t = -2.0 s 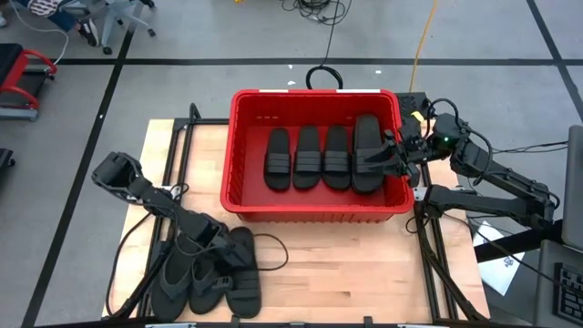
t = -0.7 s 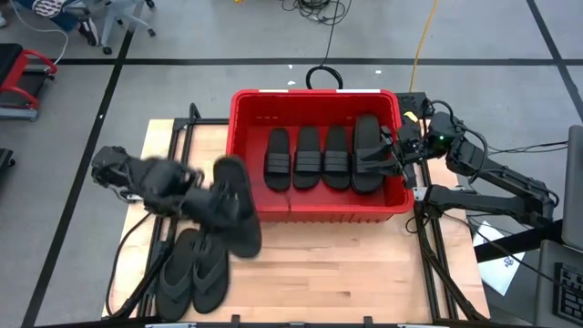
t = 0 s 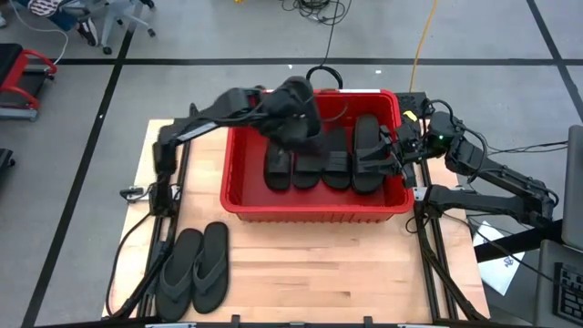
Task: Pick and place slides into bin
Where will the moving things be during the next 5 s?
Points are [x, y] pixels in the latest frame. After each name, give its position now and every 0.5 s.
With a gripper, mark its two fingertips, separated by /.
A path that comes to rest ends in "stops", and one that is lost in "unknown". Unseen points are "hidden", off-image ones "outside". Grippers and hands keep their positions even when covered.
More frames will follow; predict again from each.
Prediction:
large black slide: [303, 118] [322, 113] [316, 130] [319, 130] [316, 143] [314, 162] [312, 173] [309, 175] [311, 156] [319, 136] [321, 141]
robot's left gripper: [299, 147]/[299, 147] [319, 137]/[319, 137] [310, 149]/[310, 149] [316, 142]/[316, 142] [308, 162]/[308, 162] [308, 183]/[308, 183] [301, 200]/[301, 200] [300, 190]/[300, 190] [307, 161]/[307, 161] [312, 145]/[312, 145] [317, 154]/[317, 154]
robot's right gripper: [366, 165]/[363, 158] [360, 154]/[359, 147] [351, 156]/[351, 148] [346, 148]/[347, 140] [350, 156]/[348, 144] [345, 171]/[341, 159] [333, 177]/[330, 165] [334, 170]/[331, 159] [336, 164]/[337, 153] [342, 146]/[347, 135] [338, 144]/[343, 133]

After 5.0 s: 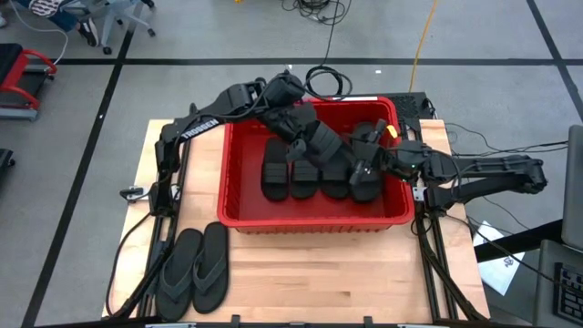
large black slide: [321, 141] [319, 145] [329, 132] [336, 124] [331, 126] [324, 119] [319, 119] [315, 123] [314, 128] [304, 141] [287, 151]
robot's left gripper: [317, 154]/[317, 154] [318, 163]/[318, 163] [319, 164]/[319, 165] [294, 136]/[296, 144] [310, 128]/[313, 139] [317, 129]/[320, 142] [301, 106]/[306, 119] [297, 128]/[297, 140] [306, 130]/[305, 141] [293, 152]/[293, 152] [273, 162]/[273, 162]
robot's right gripper: [338, 144]/[343, 133] [329, 144]/[334, 133] [332, 140]/[332, 140] [366, 124]/[367, 124] [346, 137]/[346, 137] [352, 117]/[352, 117] [344, 123]/[344, 123] [343, 123]/[343, 122] [339, 124]/[339, 123] [328, 139]/[329, 136] [349, 135]/[354, 126]

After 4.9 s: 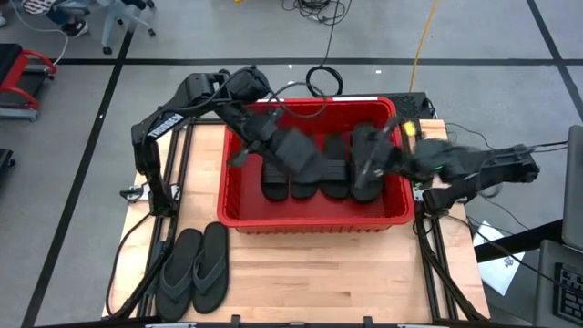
large black slide: [288, 148] [284, 167] [285, 192] [288, 212] [294, 210] [296, 209] [299, 213] [293, 201] [293, 194] [301, 173] [306, 162]
robot's left gripper: [277, 161]/[277, 161] [267, 175]/[267, 175] [248, 214]/[248, 214] [265, 219]/[265, 219] [271, 218]/[271, 218] [273, 218]/[273, 218] [278, 219]/[278, 219] [264, 203]/[264, 203] [272, 197]/[272, 197] [279, 180]/[279, 180] [296, 155]/[296, 155]
robot's right gripper: [342, 140]/[347, 131] [350, 158]/[348, 149] [340, 176]/[334, 167] [330, 199]/[317, 187] [324, 202]/[310, 191] [334, 203]/[319, 193] [323, 191]/[311, 180] [337, 172]/[326, 158] [347, 177]/[338, 165] [354, 169]/[346, 157] [335, 162]/[333, 146]

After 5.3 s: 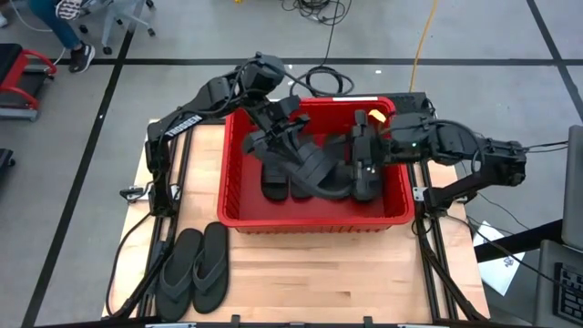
large black slide: [306, 162] [306, 162] [306, 161] [317, 153] [325, 155] [329, 164] stops
robot's left gripper: [300, 165]/[300, 165] [303, 168]/[303, 168] [308, 149]/[304, 152] [281, 108]/[276, 116] [205, 117]/[204, 118] [183, 124]/[183, 125] [193, 124]/[193, 124] [193, 127]/[192, 127] [193, 129]/[193, 130] [196, 128]/[196, 128] [213, 120]/[213, 120]
robot's right gripper: [324, 160]/[325, 141] [317, 154]/[317, 152] [331, 153]/[331, 152] [345, 143]/[345, 143] [338, 156]/[338, 156] [350, 162]/[350, 162] [342, 169]/[343, 168] [337, 185]/[341, 179] [336, 182]/[343, 173] [311, 174]/[311, 173] [300, 182]/[300, 182]

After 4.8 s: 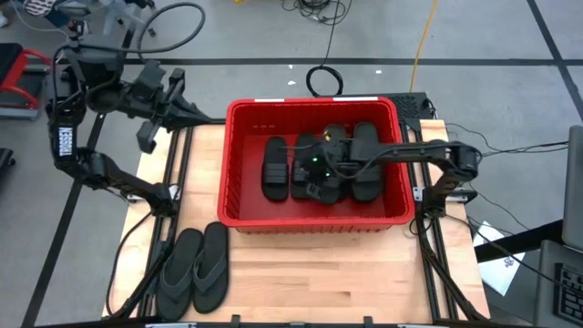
robot's left gripper: [207, 120]/[207, 121] [219, 119]/[219, 120] [218, 122]/[218, 122] [215, 150]/[215, 150] [221, 188]/[221, 188] [223, 219]/[223, 219] [224, 266]/[224, 266] [216, 273]/[216, 274] [219, 267]/[223, 275] [212, 265]/[218, 274] [215, 273]/[219, 284]
robot's right gripper: [305, 178]/[305, 178] [306, 186]/[306, 186] [324, 180]/[324, 180] [310, 165]/[310, 165] [334, 176]/[334, 176] [343, 193]/[343, 193] [343, 191]/[343, 191] [351, 189]/[351, 189] [359, 197]/[359, 197] stops

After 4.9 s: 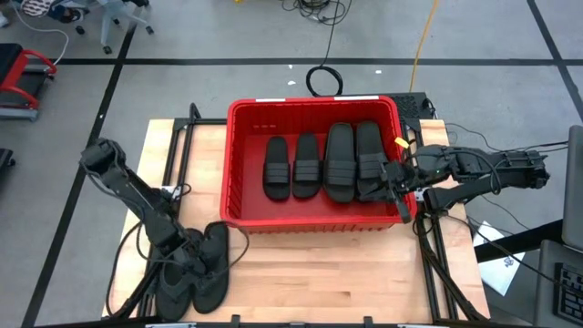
black flip-flop: [210, 268] [213, 271] [215, 274] [216, 275] [216, 275] [220, 286] [229, 300] [235, 252] [273, 181] [307, 153] [311, 158]
robot's left gripper: [215, 273]/[219, 284] [216, 280]/[220, 289] [212, 276]/[214, 286] [215, 276]/[215, 288] [212, 278]/[214, 289] [214, 287]/[214, 291] [215, 325]/[215, 325] [209, 281]/[209, 281] [269, 177]/[269, 177] [318, 169]/[318, 169] [317, 163]/[317, 163]
robot's right gripper: [362, 198]/[362, 198] [361, 196]/[361, 196] [360, 197]/[360, 197] [359, 198]/[359, 198] [359, 198]/[359, 198] [359, 198]/[359, 198] [359, 197]/[359, 197] [358, 196]/[358, 196] [355, 179]/[355, 179] [374, 184]/[374, 184] [380, 176]/[380, 176]

